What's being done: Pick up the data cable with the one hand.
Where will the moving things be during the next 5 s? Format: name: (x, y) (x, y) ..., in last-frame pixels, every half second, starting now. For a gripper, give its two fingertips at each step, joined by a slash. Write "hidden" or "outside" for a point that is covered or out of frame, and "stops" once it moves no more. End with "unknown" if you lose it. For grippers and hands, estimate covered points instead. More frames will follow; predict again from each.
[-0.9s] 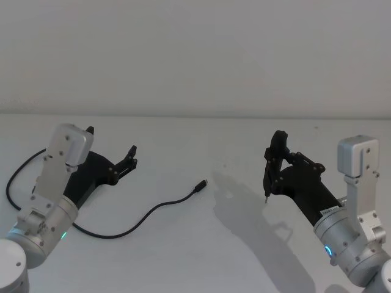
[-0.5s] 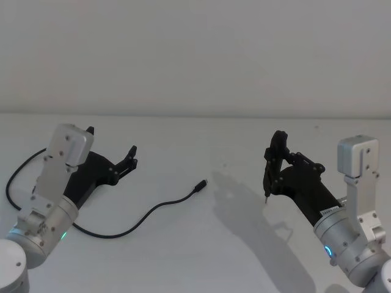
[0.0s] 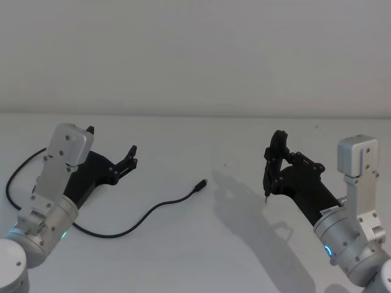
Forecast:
black test pen: (274, 162) (274, 160) (273, 160) (270, 156) (256, 144) (243, 132) (238, 129) (232, 129) (225, 129) (220, 133) (212, 141)
left gripper: (92, 127)/(134, 146) (95, 122)/(137, 142) (111, 115)/(151, 137) (134, 125)/(169, 149) (144, 149)/(175, 174) (153, 173)/(181, 200) (153, 173)/(180, 200) (156, 184)/(183, 212) (157, 196)/(178, 219) (158, 206)/(172, 222) (161, 212)/(167, 218)
right gripper: (270, 150)/(283, 148) (270, 147)/(283, 146) (270, 147)/(283, 146) (266, 144)/(280, 142) (252, 132)/(266, 131) (239, 121)/(253, 120) (233, 118)/(247, 117) (227, 118)/(241, 117) (221, 119)/(235, 118) (214, 123)/(228, 121) (206, 131)/(219, 130)

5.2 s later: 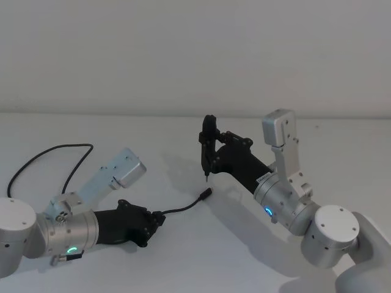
black test pen: (208, 144) (210, 143) (213, 145) (217, 146) (221, 147) (217, 149) (214, 147) (214, 149) (213, 150) (213, 152) (214, 153)
right gripper: (202, 134)/(215, 133) (203, 134)/(216, 132) (207, 135)/(220, 134) (211, 136)/(224, 135) (215, 137)/(229, 136) (211, 139)/(224, 138) (208, 137)/(221, 136) (208, 139)/(221, 138) (207, 141)/(221, 139) (207, 143)/(221, 141) (208, 144)/(222, 143)

